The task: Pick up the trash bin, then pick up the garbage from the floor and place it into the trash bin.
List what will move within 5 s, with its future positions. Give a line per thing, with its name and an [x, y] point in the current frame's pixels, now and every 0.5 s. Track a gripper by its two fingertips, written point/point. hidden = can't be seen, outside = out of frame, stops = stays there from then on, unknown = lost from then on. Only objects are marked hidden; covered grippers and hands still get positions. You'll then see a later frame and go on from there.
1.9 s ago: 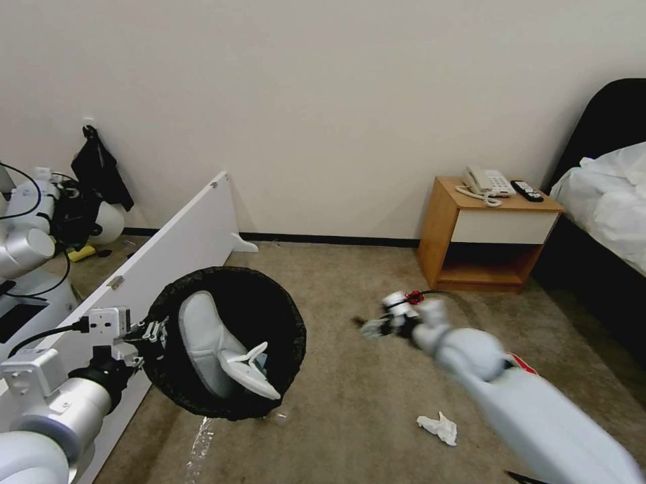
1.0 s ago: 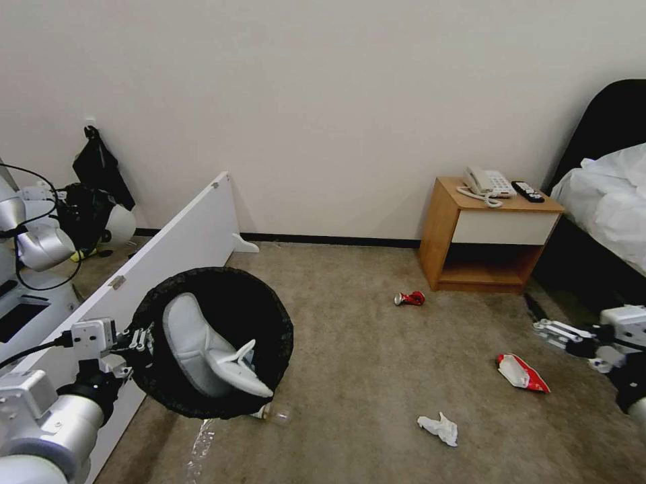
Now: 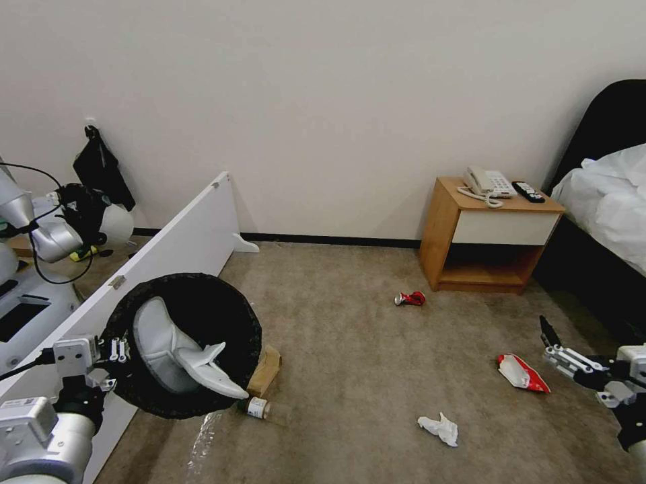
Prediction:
trash bin with black liner: [182, 347] [174, 342] [185, 347] [209, 358] [228, 369] [230, 379] [232, 388] [232, 390] [231, 386] [229, 383] [217, 383]
bottle with green cap: [263, 409] [263, 409] hidden hidden hidden hidden hidden hidden hidden [308, 401] [308, 401]
brown paper bag: [261, 373] [261, 373] hidden hidden hidden hidden hidden hidden hidden [313, 366] [313, 366]
robot's left gripper: [121, 323]/[124, 323] [110, 319]/[113, 318] [132, 327]/[134, 327] [162, 339]/[165, 339] [175, 338]/[177, 338] [172, 345]/[174, 345] [181, 356]/[183, 355] [184, 356]/[186, 356] [184, 360]/[186, 360] [176, 355]/[178, 355] [163, 350]/[166, 350]
robot's right gripper: [617, 320]/[544, 321] [607, 322]/[535, 325] [597, 332]/[528, 337] [603, 330]/[532, 335] [605, 336]/[535, 337] [599, 334]/[531, 336] [599, 336]/[531, 337] [601, 334]/[533, 335] [600, 332]/[531, 333] [580, 323]/[514, 332] [549, 328]/[491, 345]

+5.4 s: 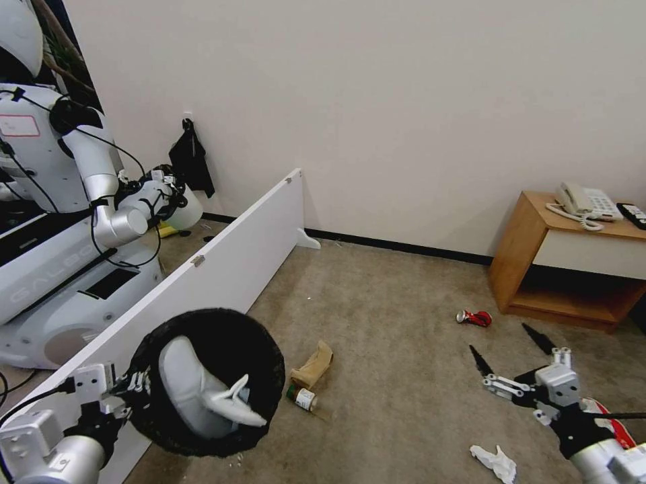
trash bin with black liner: [205, 383] [195, 401] [191, 405] [189, 407] [190, 409] [191, 408] [192, 408] [189, 411] [187, 413] stops
bottle with green cap: [308, 401] [308, 401] [308, 401] [308, 401] [308, 406] [308, 418] [309, 429] [310, 434] stops
brown paper bag: [313, 366] [313, 366] [313, 366] [313, 366] [313, 370] [314, 380] [314, 389] stops
robot's left gripper: [145, 364]/[148, 363] [135, 383]/[137, 383] [126, 384]/[129, 384] [129, 393]/[132, 392] [130, 392]/[133, 391] [130, 390]/[133, 389] [131, 389]/[134, 388] [130, 396]/[133, 395] [125, 396]/[128, 395] stops
robot's right gripper: [522, 330]/[470, 351] [474, 330]/[430, 349] [434, 346]/[398, 364] [420, 368]/[386, 389] [420, 368]/[386, 390] [420, 368]/[386, 390] [419, 369]/[385, 392] [414, 371]/[381, 395] [373, 362]/[344, 386] [322, 369]/[292, 389] [302, 388]/[271, 407]

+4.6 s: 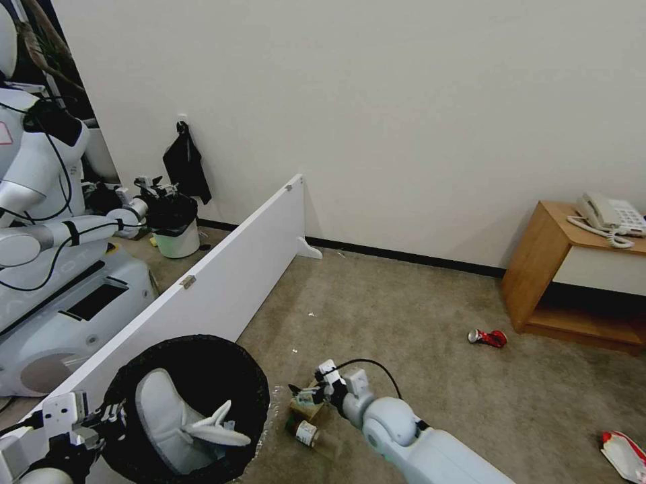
bottle with green cap: [310, 436] [310, 436] [310, 436] [310, 436] [310, 436] [310, 436] [310, 436] [310, 436] [311, 434] [314, 434] [337, 409]
robot's right gripper: [317, 368]/[287, 387] [304, 391]/[273, 411] [320, 410]/[289, 429] [333, 426]/[303, 445] [340, 417]/[311, 435] [335, 412]/[309, 435] [328, 415]/[302, 439] [326, 418]/[300, 440] [319, 429]/[305, 440] [318, 431]/[310, 436] [318, 404]/[310, 409]

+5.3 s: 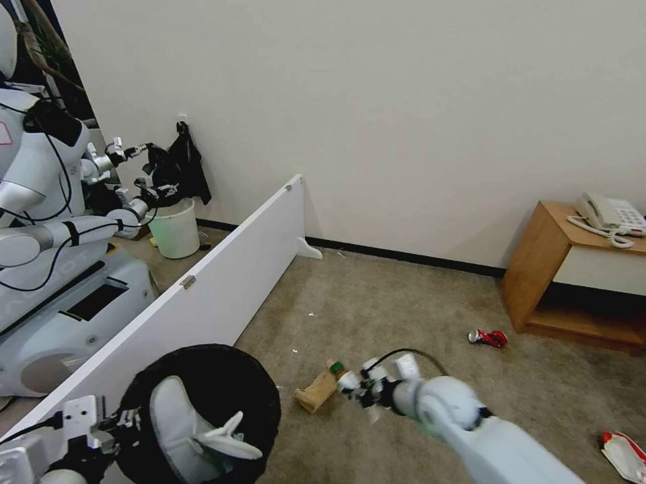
trash bin with black liner: [198, 420] [218, 427] [218, 428] [215, 428] [213, 429] [210, 433] stops
bottle with green cap: [354, 390] [349, 315] [266, 274] [193, 297] [174, 361] [205, 446] [204, 441] [206, 442] [206, 444] stops
robot's left gripper: [141, 401]/[143, 401] [163, 404]/[166, 403] [161, 407]/[164, 407] [156, 407]/[159, 406] [155, 409]/[157, 408] [153, 411]/[156, 411] [152, 410]/[154, 409] [154, 412]/[156, 411] [153, 414]/[155, 413] [150, 414]/[152, 413] [147, 415]/[150, 415]
robot's right gripper: [356, 383]/[348, 388] [355, 299]/[346, 306] [257, 256]/[247, 272] [160, 307]/[151, 332] [167, 324]/[157, 348] [195, 321]/[170, 381] [199, 323]/[170, 397] [258, 272]/[222, 314] [352, 277]/[316, 294] [385, 322]/[349, 334] [378, 363]/[344, 371]

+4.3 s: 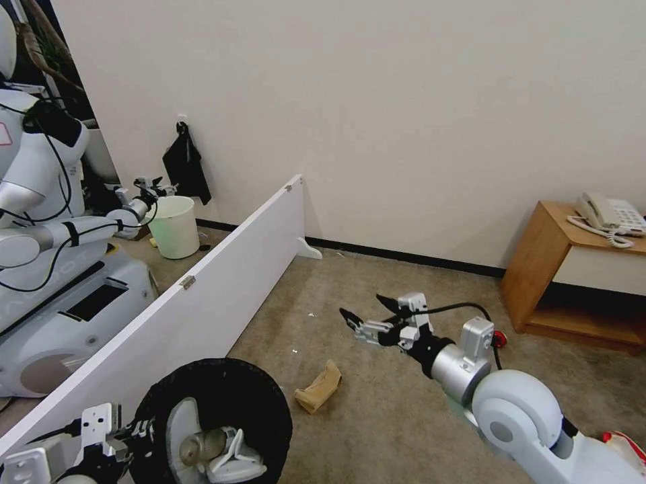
brown paper bag: [319, 387] [319, 387] [319, 387] [319, 387] [319, 387] [319, 387] [319, 387] [324, 381] [335, 365] [347, 349] [316, 330]
robot's right gripper: [381, 303]/[345, 316] [386, 353]/[351, 363] [363, 370]/[331, 378] [363, 369]/[331, 378] [355, 353]/[325, 362] [352, 358]/[324, 369] [344, 362]/[316, 373] [342, 372]/[330, 376] [339, 374]/[339, 374] [350, 365]/[349, 365] [395, 298]/[395, 298]

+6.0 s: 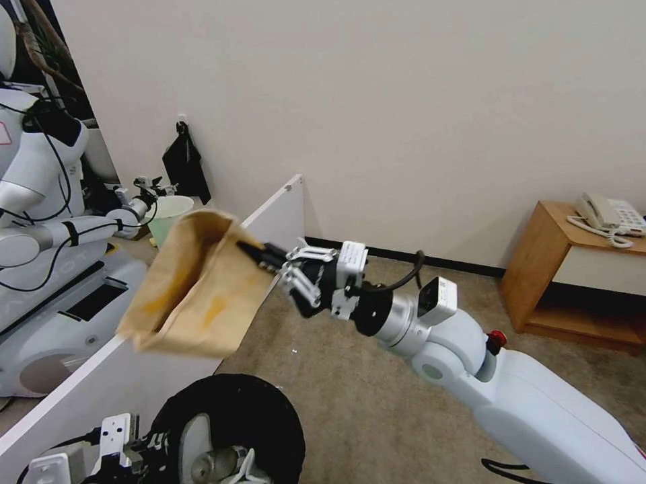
trash bin with black liner: [224, 447] [222, 442] [220, 440] [220, 442] [221, 444] [224, 446] [229, 443] [236, 440] stops
brown paper bag: [198, 286] [177, 354] [175, 398] [196, 407] [208, 414] [214, 417] [206, 406] [215, 395] [225, 407] [235, 425] [242, 440]
robot's left gripper: [167, 427]/[169, 427] [166, 422]/[169, 422] [161, 417]/[164, 417] [159, 417]/[162, 416] [159, 419]/[161, 419] [166, 422]/[168, 421] [170, 423]/[172, 423] [177, 423]/[180, 422] stops
robot's right gripper: [239, 254]/[239, 254] [203, 310]/[202, 310] [221, 330]/[221, 330] [240, 343]/[240, 344] [253, 353]/[253, 353] [252, 349]/[252, 350] [245, 337]/[245, 338] [257, 324]/[257, 325] [259, 323]/[259, 324] [257, 306]/[251, 344] [266, 288]/[254, 375]

